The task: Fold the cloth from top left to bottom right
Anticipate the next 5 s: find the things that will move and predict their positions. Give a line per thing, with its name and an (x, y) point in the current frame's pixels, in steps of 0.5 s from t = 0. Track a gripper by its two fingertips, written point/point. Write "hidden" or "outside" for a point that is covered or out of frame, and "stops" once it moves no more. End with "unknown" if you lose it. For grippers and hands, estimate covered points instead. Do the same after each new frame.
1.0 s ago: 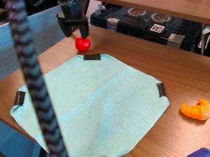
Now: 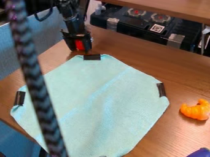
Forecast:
light turquoise cloth: (91, 106) (91, 106) (91, 106) (91, 106) (91, 106) (91, 106) (91, 105) (91, 100) (91, 93) (92, 88) (93, 92)
red toy tomato: (82, 43) (83, 42) (85, 41) stops
black robot gripper: (73, 51)/(87, 52) (75, 48)/(90, 49) (78, 45)/(93, 46) (86, 44)/(99, 49) (92, 48)/(100, 56) (91, 52)/(98, 60) (91, 57)/(95, 62) (91, 56)/(94, 58) (90, 52)/(93, 54) (91, 51)/(93, 54) (97, 65)/(99, 67)

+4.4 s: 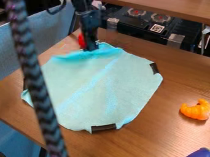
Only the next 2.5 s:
light turquoise cloth: (92, 87) (92, 91) (93, 94) (94, 98) (94, 99) (93, 101)
black robot gripper: (90, 49)/(92, 51) (96, 62)/(98, 64) (102, 75)/(104, 78) (106, 89)/(108, 92) (107, 104)/(109, 107) (108, 104)/(112, 113)

